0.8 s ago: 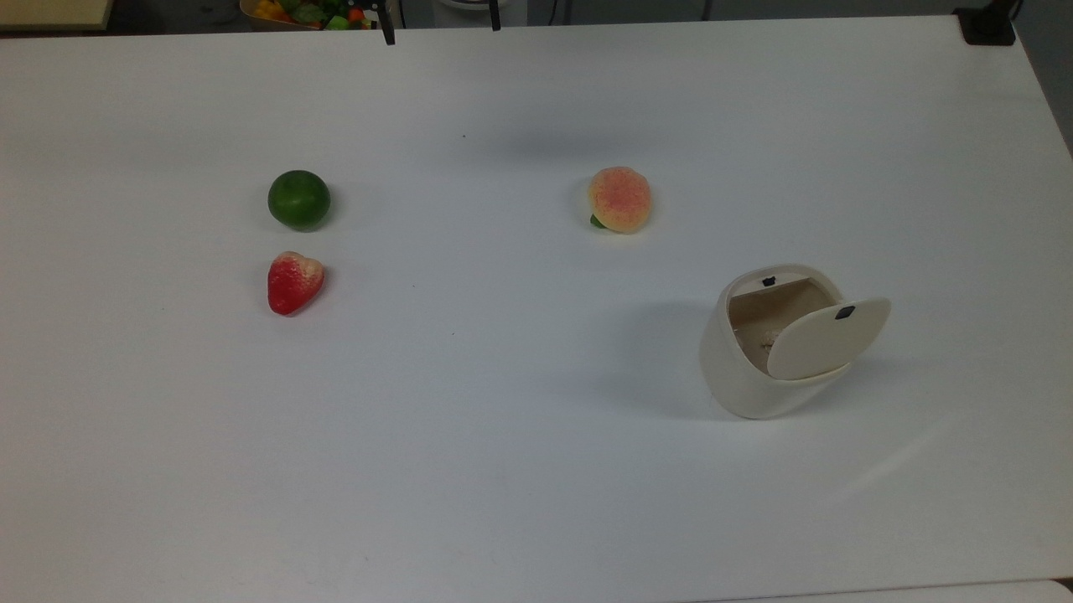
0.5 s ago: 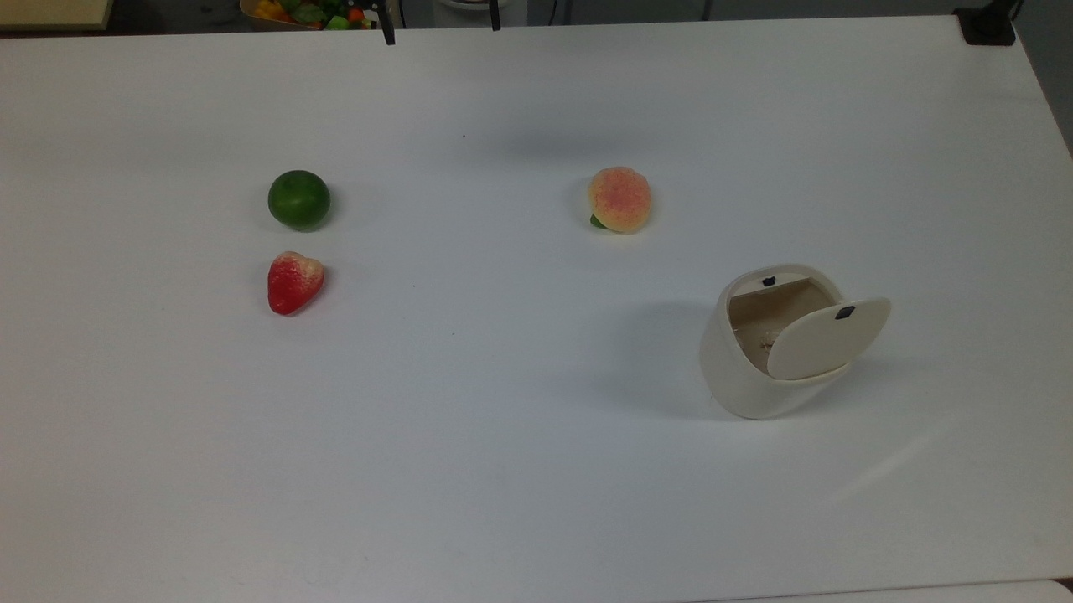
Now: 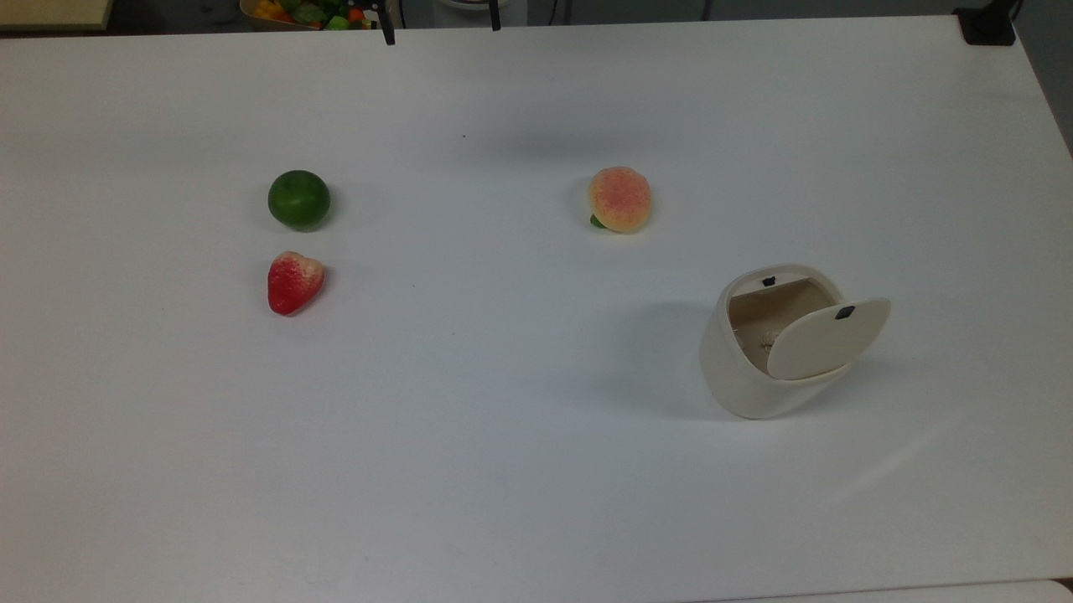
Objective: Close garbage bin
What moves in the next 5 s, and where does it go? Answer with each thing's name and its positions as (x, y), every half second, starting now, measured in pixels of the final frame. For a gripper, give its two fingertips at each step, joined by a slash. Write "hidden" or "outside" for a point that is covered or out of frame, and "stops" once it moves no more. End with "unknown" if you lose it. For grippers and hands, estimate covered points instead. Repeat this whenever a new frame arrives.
gripper: (394, 39)/(490, 27) (406, 45)/(480, 35) (441, 49)/(449, 47) (476, 67)/(477, 67) (562, 106)/(563, 106) (653, 161)/(654, 161) (714, 233)/(715, 232) (765, 291)/(766, 291) (802, 325)/(803, 325) (817, 339)/(817, 339) (817, 346)/(818, 346)

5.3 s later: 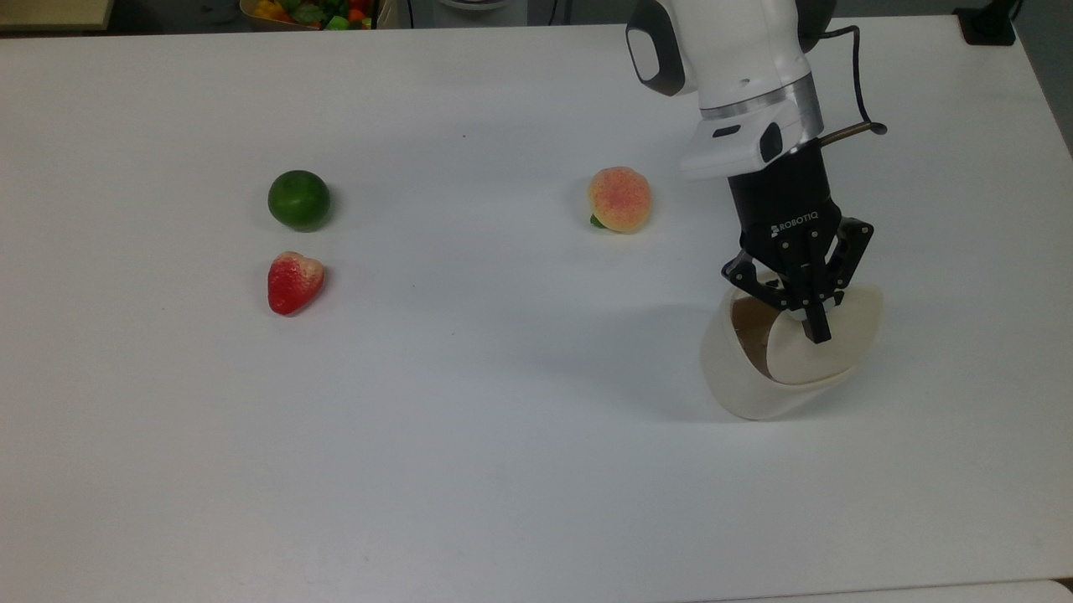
small white lidded garbage bin: (786, 342) (778, 340) (775, 338) (780, 326) (784, 322) stops
gripper: (819, 341)/(820, 341) (797, 325)/(798, 325) (775, 319)/(776, 319) (788, 298)/(789, 298) (808, 282)/(809, 281) (808, 268)/(809, 268) (807, 267)/(808, 267) (765, 231)/(766, 231) (646, 82)/(681, 75) outside outside

